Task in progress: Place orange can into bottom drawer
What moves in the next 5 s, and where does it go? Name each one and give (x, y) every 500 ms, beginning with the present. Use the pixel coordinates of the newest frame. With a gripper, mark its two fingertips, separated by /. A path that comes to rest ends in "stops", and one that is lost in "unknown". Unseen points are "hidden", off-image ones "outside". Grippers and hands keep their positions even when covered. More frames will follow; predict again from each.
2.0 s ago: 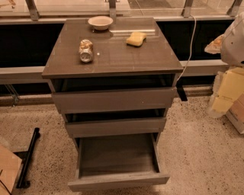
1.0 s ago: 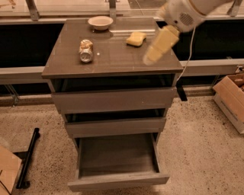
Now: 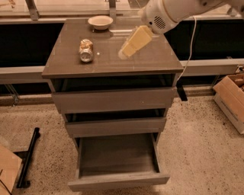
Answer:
orange can: (86, 51) (86, 51) (86, 51) (86, 51) (86, 51) (86, 49) (87, 48) (86, 44) (82, 40) (84, 38) (86, 39)
robot gripper with yellow fingers: (122, 57)/(121, 52) (101, 56)/(100, 51) (87, 55)/(87, 48) (77, 55)/(80, 46) (75, 60)/(80, 49) (77, 59)/(81, 50) (78, 59)/(82, 51) (80, 55)/(85, 46) (77, 51)/(84, 41) (79, 50)/(86, 40) (81, 51)/(88, 41)

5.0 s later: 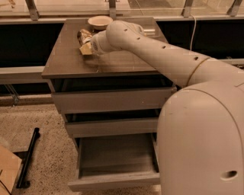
orange can: (86, 39) (90, 42) (92, 57) (95, 80) (98, 102) (102, 119) (108, 129) (105, 135) (108, 139) (113, 144) (121, 149)
robot gripper with yellow fingers: (81, 51)/(88, 41) (86, 54)/(92, 44) (89, 71)/(95, 59) (91, 94)/(98, 82) (93, 117)/(100, 104) (98, 133)/(104, 121) (104, 141)/(109, 131) (102, 145)/(107, 136) (105, 148)/(110, 139) (111, 151)/(115, 143) (119, 154)/(123, 148)

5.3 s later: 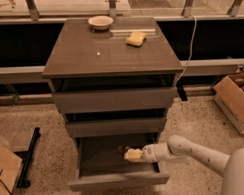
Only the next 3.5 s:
orange can: (126, 152) (125, 153) (124, 153) (125, 156) (127, 158) (128, 159) (125, 163) (122, 167)
robot gripper with yellow fingers: (124, 156)/(128, 150) (123, 156)/(126, 151) (122, 157)/(125, 152) (123, 159)/(126, 155) (125, 161)/(128, 157) (125, 162)/(128, 157) (124, 159)/(127, 162) (123, 157)/(127, 166)

